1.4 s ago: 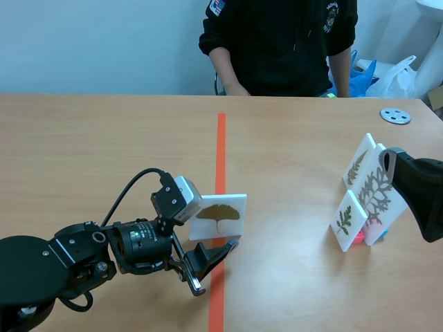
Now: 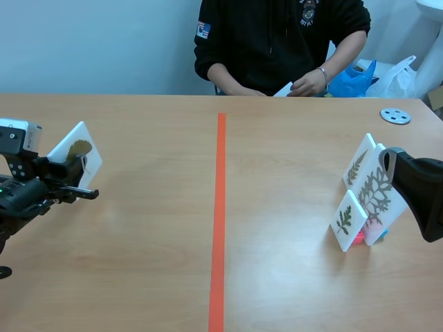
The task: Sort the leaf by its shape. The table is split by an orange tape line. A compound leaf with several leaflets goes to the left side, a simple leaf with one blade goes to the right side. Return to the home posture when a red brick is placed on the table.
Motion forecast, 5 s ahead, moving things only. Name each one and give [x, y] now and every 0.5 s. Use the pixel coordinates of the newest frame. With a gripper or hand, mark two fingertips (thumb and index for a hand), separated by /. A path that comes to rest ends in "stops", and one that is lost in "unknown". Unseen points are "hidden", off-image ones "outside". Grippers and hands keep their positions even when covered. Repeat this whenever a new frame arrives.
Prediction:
white card with fan-shaped ginkgo leaf: [75, 163] [71, 168] [66, 174] [64, 178] stops
tall white card with narrow leaf: [282, 94] [266, 93] [249, 92] [227, 130] [212, 193] [217, 207] stops
hand on the left: [270, 97]/[269, 104] [255, 96]/[254, 105] [239, 94]/[239, 107] [231, 141]/[217, 149] [238, 192]/[199, 197] [252, 142]/[204, 160] [234, 98]/[226, 108] stops
hand on the right: [291, 87]/[288, 95] [322, 91]/[324, 98] [352, 96]/[360, 101] [373, 98]/[384, 103] [377, 98]/[388, 103] [377, 99]/[390, 103] [355, 99]/[364, 106] [322, 97]/[333, 104] stops
robot's left gripper: [78, 156]/[79, 156] [59, 152]/[60, 152] [56, 166]/[68, 166] [19, 120]/[59, 121] [41, 111]/[85, 125] [43, 174]/[86, 199] [57, 196]/[104, 219] [106, 201]/[148, 233] [151, 199]/[186, 233] [194, 202]/[226, 241] [214, 211]/[242, 251]

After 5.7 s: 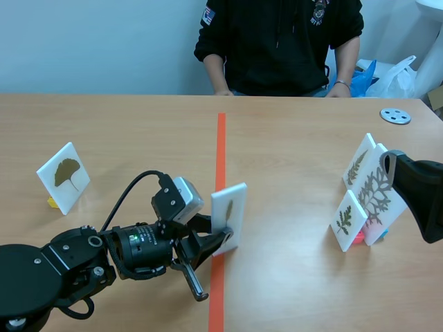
tall white card with narrow leaf: [228, 219] [216, 174] [135, 172] [91, 183] [60, 196] [46, 196] stops
red and green toy brick flower: hidden hidden hidden hidden hidden hidden hidden [302, 98] [317, 96] [331, 95] [336, 96]
hand on the left: [236, 99]/[229, 109] [236, 99]/[229, 109] [236, 99]/[229, 109] [236, 99]/[229, 109] [235, 99]/[229, 109] [256, 95]/[246, 101] [287, 91]/[285, 97] [300, 95]/[292, 100] [318, 95]/[311, 101] [336, 95]/[331, 100] [331, 73]/[339, 82]
hand on the right: [324, 98]/[334, 104] [324, 98]/[334, 104] [324, 98]/[334, 104] [325, 98]/[335, 104] [325, 98]/[336, 104] [293, 95]/[309, 102] [285, 94]/[291, 101] [311, 80]/[320, 97] [330, 95]/[339, 106] [351, 103]/[359, 108] [353, 75]/[357, 79]
robot's left gripper: [226, 228]/[227, 230] [227, 196]/[228, 197] [143, 179]/[144, 179] [84, 180]/[85, 180] [65, 205]/[66, 205] [47, 199]/[55, 198] [34, 197]/[55, 194] outside/[39, 131] outside/[71, 93] [36, 159]/[104, 182] [41, 155]/[108, 180]
robot's right gripper: [390, 157]/outside [390, 157]/outside [391, 153]/outside [391, 152]/outside [391, 152]/outside [391, 152]/outside [391, 152]/outside [391, 152]/outside [391, 151]/outside [381, 160]/outside [381, 159]/outside

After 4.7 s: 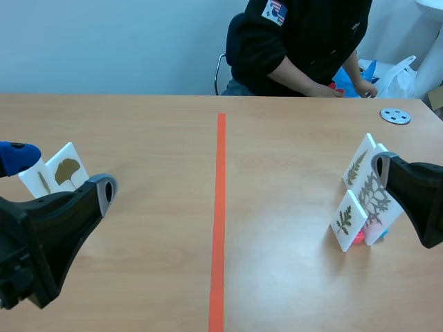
small white card with round leaf: hidden [336, 57] [306, 62] [239, 180] [220, 217] stops
hand on the left: [343, 93]/[342, 98] [323, 59]/[337, 72] [298, 62]/[304, 71] [250, 173]/[224, 183] [271, 172]/[206, 185] [239, 97]/[231, 106] stops
hand on the right: [362, 96]/[371, 98] [347, 62]/[347, 67] [345, 56]/[347, 69] [329, 88]/[339, 95] [324, 98]/[335, 103] stops
robot's left gripper: [36, 155]/[104, 178] [44, 154]/[110, 180] [43, 154]/[110, 179] [43, 154]/[110, 179] [43, 154]/[110, 179] [75, 181]/[129, 214] [126, 210]/[168, 245] [167, 208]/[203, 243] [205, 206]/[239, 244] [210, 212]/[243, 251] [216, 208]/[246, 238]

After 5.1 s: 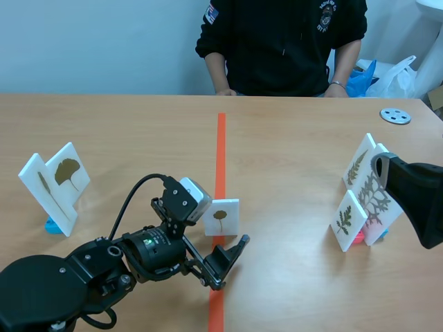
small white card with round leaf: [220, 217] [219, 215] [214, 206] [217, 199] [189, 190] [114, 203] [86, 222] [68, 233] stops
red and green toy brick flower: hidden hidden hidden hidden hidden hidden hidden hidden [314, 100] [289, 95] [282, 97]
hand on the left: [237, 98]/[230, 107] [237, 98]/[230, 107] [237, 98]/[230, 107] [237, 98]/[230, 107] [237, 98]/[230, 107] [237, 98]/[230, 107] [237, 98]/[230, 107] [238, 97]/[231, 106] [240, 96]/[233, 105] [284, 90]/[280, 96] [282, 93]/[274, 99]
hand on the right: [323, 98]/[332, 104] [323, 98]/[332, 104] [323, 98]/[332, 104] [323, 98]/[332, 104] [323, 98]/[332, 104] [323, 98]/[332, 104] [323, 98]/[332, 104] [320, 97]/[330, 104] [314, 95]/[324, 102] [287, 96]/[294, 102] [285, 99]/[290, 105]
robot's left gripper: [214, 205]/[243, 234] [214, 205]/[234, 223] [212, 207]/[215, 209] [217, 198]/[218, 198] [189, 190]/[190, 190] [115, 203]/[117, 203] [77, 218]/[78, 218] [63, 228]/[64, 227] [57, 227]/[61, 227] [50, 229]/[62, 227] [34, 217]/[69, 212]

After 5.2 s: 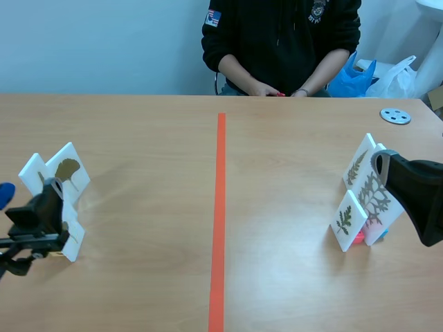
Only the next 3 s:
red and green toy brick flower: [279, 98] [280, 78] [276, 73] [249, 126] [222, 180] [217, 190] [217, 190]
hand on the left: [280, 94]/[272, 100] [280, 75]/[280, 82] [276, 71]/[279, 79] [257, 130]/[241, 139] [239, 189]/[202, 200] [238, 155]/[210, 166] [242, 98]/[231, 108]
hand on the right: [284, 100]/[289, 106] [286, 82]/[283, 95] [288, 68]/[279, 86] outside outside outside outside
robot's left gripper: [10, 186]/[48, 181] [45, 163]/[100, 177] [62, 135]/[133, 164] [62, 142]/[132, 170] stops

